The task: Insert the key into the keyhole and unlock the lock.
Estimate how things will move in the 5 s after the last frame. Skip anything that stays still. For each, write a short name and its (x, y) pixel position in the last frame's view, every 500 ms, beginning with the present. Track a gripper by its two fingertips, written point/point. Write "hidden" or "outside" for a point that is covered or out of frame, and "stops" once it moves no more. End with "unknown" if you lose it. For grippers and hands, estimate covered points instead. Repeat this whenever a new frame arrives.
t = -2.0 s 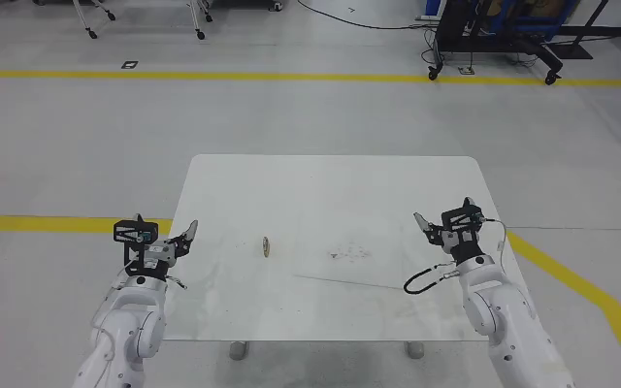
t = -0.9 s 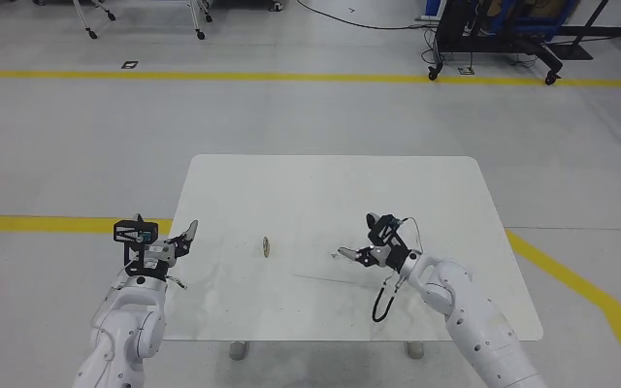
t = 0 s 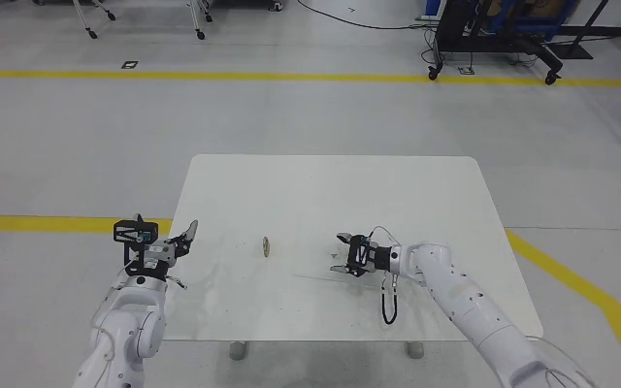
small silver key: (334, 256) (334, 255) (334, 254) (343, 241) (354, 225) (359, 221) (343, 228) (349, 222) (344, 223) (341, 223) (339, 220)
robot's left gripper: (142, 215)/(204, 223) (142, 215)/(204, 223) (142, 215)/(204, 223) (142, 215)/(204, 223) (142, 215)/(204, 223) (142, 215)/(204, 223) (233, 197)/(258, 205) (295, 198)/(293, 194) (319, 214)/(320, 220) (335, 220)/(337, 222) (337, 222)/(339, 223)
robot's right gripper: (332, 273)/(339, 235) (330, 254)/(330, 253) (330, 254)/(330, 254) (333, 244)/(333, 244) (360, 218)/(360, 218) (361, 216)/(361, 216) (345, 222)/(345, 222) (354, 216)/(354, 215) (351, 216)/(351, 216) (341, 219)/(341, 219) (343, 214)/(343, 214)

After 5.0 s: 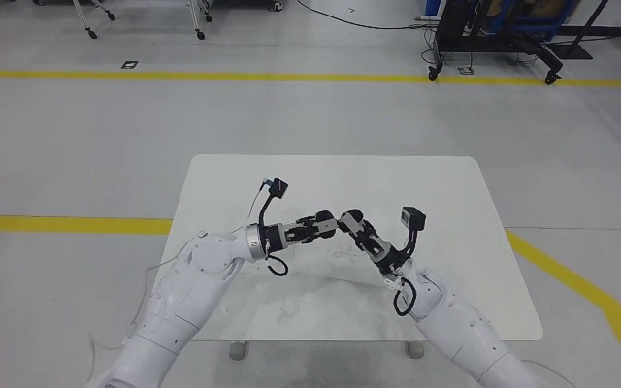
small silver key: (339, 220) (339, 219) (337, 216) (339, 218) (343, 227) (347, 242) (348, 247) (349, 249) (353, 244) (358, 238) (363, 232)
robot's left gripper: (337, 222)/(339, 223) (337, 222)/(338, 222) (335, 218)/(335, 218) (334, 217)/(334, 217) (341, 233)/(341, 233) (343, 246)/(343, 246) (344, 248)/(344, 249) (346, 251)/(346, 251) (347, 251)/(348, 254) (332, 233)/(342, 254) (325, 224)/(335, 252)
robot's right gripper: (343, 214)/(343, 214) (340, 214)/(340, 214) (342, 218)/(341, 211) (349, 230)/(344, 211) (349, 246)/(352, 211) (358, 262)/(356, 236) (355, 260)/(352, 246) (349, 253)/(349, 250) (349, 250)/(349, 250) (353, 248)/(353, 247) (366, 233)/(366, 233)

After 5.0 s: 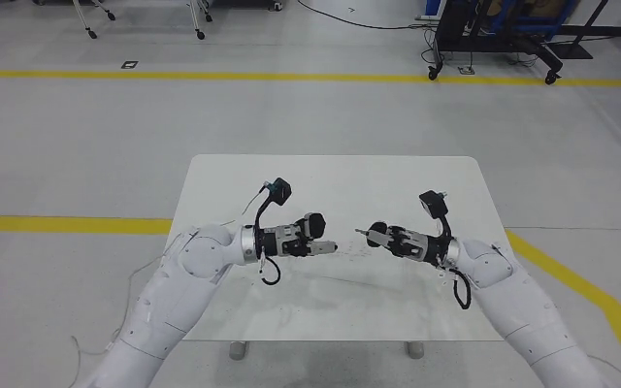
small silver key: (363, 232) (370, 225) (376, 219) (378, 216) (378, 216) (378, 216) (378, 216) (378, 216) (359, 212) (339, 208) (321, 214)
brass padlock: hidden hidden (266, 246) (266, 246) (271, 234) (277, 223) (282, 215) (284, 212) (293, 213) (302, 214) (308, 214)
robot's left gripper: (325, 224)/(335, 252) (265, 226)/(305, 254) (244, 249)/(288, 261) (253, 244)/(276, 248) (264, 240)/(271, 241) (271, 231)/(272, 232) (285, 214)/(285, 214) (283, 211)/(284, 212) (298, 215)/(298, 215) (307, 215)/(307, 215) (304, 213)/(304, 213)
robot's right gripper: (366, 233)/(366, 233) (382, 218)/(382, 218) (382, 218)/(382, 218) (382, 218)/(382, 218) (382, 218)/(382, 218) (382, 218)/(382, 218) (382, 218)/(382, 218) (382, 218)/(382, 218) (356, 210)/(356, 210) (339, 201)/(339, 201) (320, 221)/(320, 221)

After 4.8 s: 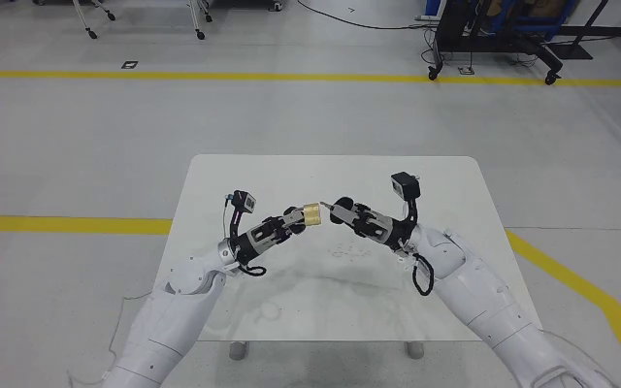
small silver key: (327, 206) (312, 226) (317, 216) (328, 196) (329, 188) (321, 198) (317, 222) (321, 216) (326, 218) (332, 220) (337, 221)
brass padlock: (308, 214) (308, 214) (308, 214) (312, 218) (319, 230) (316, 233) (303, 232) (301, 231) (307, 223) (313, 215) (319, 208)
robot's left gripper: (305, 213)/(304, 212) (305, 213)/(305, 213) (305, 215)/(305, 214) (309, 218)/(309, 218) (322, 232)/(322, 232) (317, 225)/(317, 225) (310, 220)/(310, 220) (308, 219)/(308, 219) (318, 203)/(318, 203) (320, 198)/(320, 197) (323, 198)/(323, 198)
robot's right gripper: (331, 207)/(331, 207) (313, 232)/(313, 232) (318, 216)/(318, 216) (328, 200)/(328, 200) (334, 188)/(334, 188) (326, 196)/(326, 195) (320, 223)/(320, 223) (326, 218)/(326, 217) (348, 217)/(348, 217) (353, 216)/(353, 216) (340, 222)/(340, 222)

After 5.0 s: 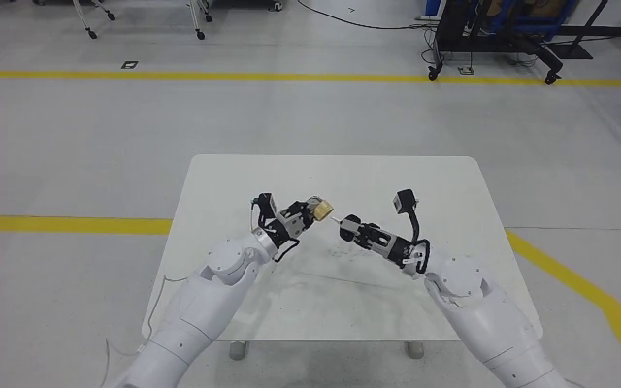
small silver key: (337, 221) (336, 218) (336, 216) (335, 216) (335, 216) (334, 215) (326, 211) (324, 207) (325, 209) (328, 210) (330, 214)
robot's right gripper: (340, 222)/(340, 222) (340, 216)/(340, 216) (338, 218)/(338, 219) (336, 221)/(336, 221) (335, 220)/(335, 220) (335, 216)/(335, 216) (332, 207)/(337, 223) (338, 202)/(331, 231) (327, 206)/(324, 216) (328, 211)/(328, 212) (330, 213)/(330, 213)

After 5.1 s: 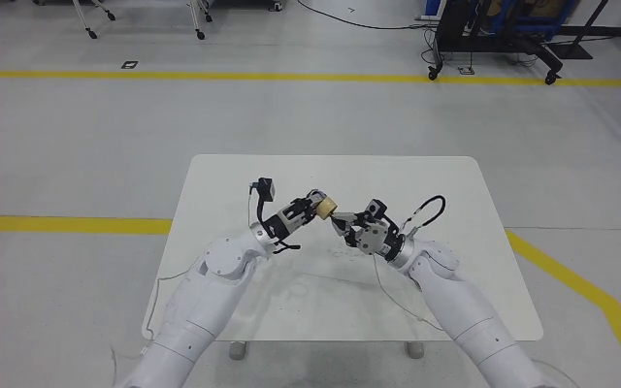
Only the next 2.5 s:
small silver key: (331, 214) (331, 213) (322, 219) (324, 232) (325, 244) (326, 254)
brass padlock: (322, 205) (322, 203) (315, 204) (319, 218) (323, 233) (326, 244)
robot's left gripper: (327, 194)/(327, 193) (322, 190)/(322, 190) (319, 189)/(319, 189) (339, 221)/(339, 221) (329, 236)/(330, 236) (313, 232)/(338, 224)
robot's right gripper: (331, 213)/(331, 213) (331, 213)/(331, 214) (351, 199)/(338, 221) (430, 177)/(407, 207) stops

